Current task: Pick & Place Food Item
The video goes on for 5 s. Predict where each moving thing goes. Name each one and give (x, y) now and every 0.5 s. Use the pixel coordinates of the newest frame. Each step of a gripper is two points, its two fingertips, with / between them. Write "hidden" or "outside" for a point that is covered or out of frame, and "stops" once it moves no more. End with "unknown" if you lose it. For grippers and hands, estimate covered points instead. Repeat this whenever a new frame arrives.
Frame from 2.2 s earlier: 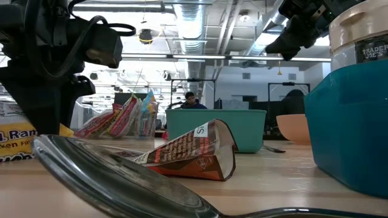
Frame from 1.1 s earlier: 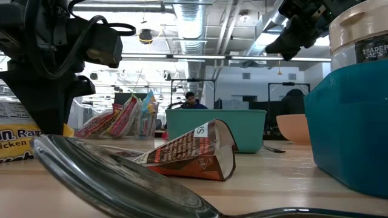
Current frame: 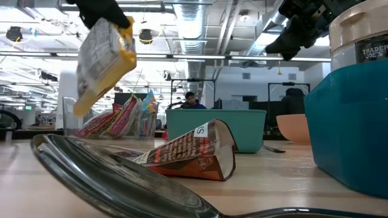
yellow ramen packet: (104, 64) (125, 56) (131, 61) (127, 66) (122, 67) (118, 68) (114, 71) (112, 81) (110, 87) (111, 89) (114, 93)
robot's left gripper: (130, 26)/(130, 26) (140, 21)/(140, 21) (142, 37)/(142, 37) (134, 40)/(134, 40) (127, 39)/(127, 39) (126, 47)/(126, 47) (125, 50)/(125, 50) (125, 66)/(125, 66) (116, 70)/(116, 70) (120, 63)/(120, 63) (123, 76)/(123, 76)

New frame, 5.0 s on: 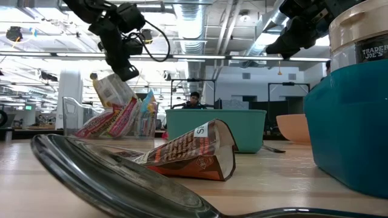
yellow ramen packet: (114, 93) (115, 100) (118, 106) (119, 109) stops
robot's left gripper: (123, 76)/(123, 76) (125, 83)/(125, 83) (128, 89)/(128, 89) (132, 93)/(132, 93) (127, 93)/(130, 95) (128, 92)/(134, 94) (132, 89)/(137, 90) (130, 91)/(130, 91) (133, 89)/(133, 89) (130, 89)/(136, 89) (117, 84)/(120, 84)
robot's right gripper: (266, 51)/(266, 51) (261, 66)/(261, 66) (259, 61)/(259, 61) stops

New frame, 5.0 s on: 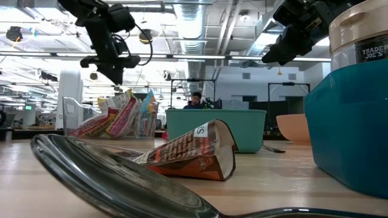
robot's left gripper: (117, 84)/(120, 84) (125, 98)/(125, 98) (133, 106)/(133, 106) (135, 101)/(135, 101) (134, 93)/(138, 93) (146, 64)/(152, 61) (163, 37)/(167, 32) (167, 30)/(169, 23) (166, 30)/(168, 23) (191, 51)/(195, 46) (200, 72)/(204, 70)
robot's right gripper: (262, 61)/(262, 61) (262, 61)/(262, 61) (263, 61)/(263, 61) (263, 61)/(263, 61) (263, 61)/(263, 61) (263, 61)/(263, 61) (266, 65)/(266, 65) (269, 69)/(269, 69) (266, 76)/(266, 76) (266, 80)/(266, 80) (268, 72)/(268, 72)

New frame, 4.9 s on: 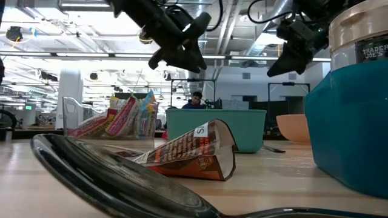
robot's left gripper: (200, 71)/(205, 68) (198, 92)/(199, 92) (188, 106)/(188, 106) (187, 125)/(187, 125) (193, 124)/(193, 124) (183, 132)/(183, 132) (186, 130)/(188, 130) (183, 130)/(192, 129) (180, 138)/(188, 138) (178, 142)/(186, 142) (179, 142)/(183, 142)
robot's right gripper: (267, 75)/(267, 75) (270, 77)/(270, 77) (275, 80)/(275, 80) (275, 80)/(275, 80) stops

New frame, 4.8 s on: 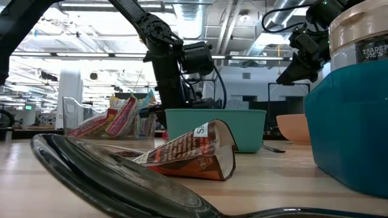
teal plastic spoon: hidden (181, 141) (181, 141) (181, 141) (181, 141) (184, 134) (193, 109) (212, 75) (222, 62) (219, 76) (222, 92)
robot's left gripper: (179, 142)/(184, 142) (180, 142)/(182, 142) (179, 141)/(182, 141) (180, 141)/(182, 141) (180, 141)/(182, 141) (185, 139)/(187, 139) (196, 111)/(198, 111) (219, 70)/(221, 69) (234, 54)/(236, 53) (230, 72)/(232, 71) (232, 90)/(234, 89)

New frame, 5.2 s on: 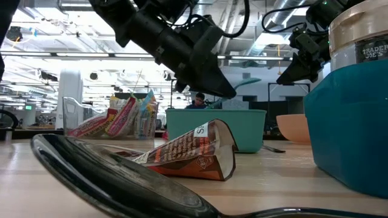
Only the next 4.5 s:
teal plastic spoon: (226, 99) (221, 107) (219, 110) hidden hidden hidden hidden hidden hidden hidden
robot's left gripper: (232, 97)/(233, 96) (226, 107)/(228, 107) (224, 110)/(225, 109) (223, 110)/(226, 109) (229, 103)/(232, 102) (243, 82)/(244, 81) (251, 67)/(251, 67) (255, 60)/(255, 60) (226, 67)/(226, 67) (166, 62)/(166, 62)

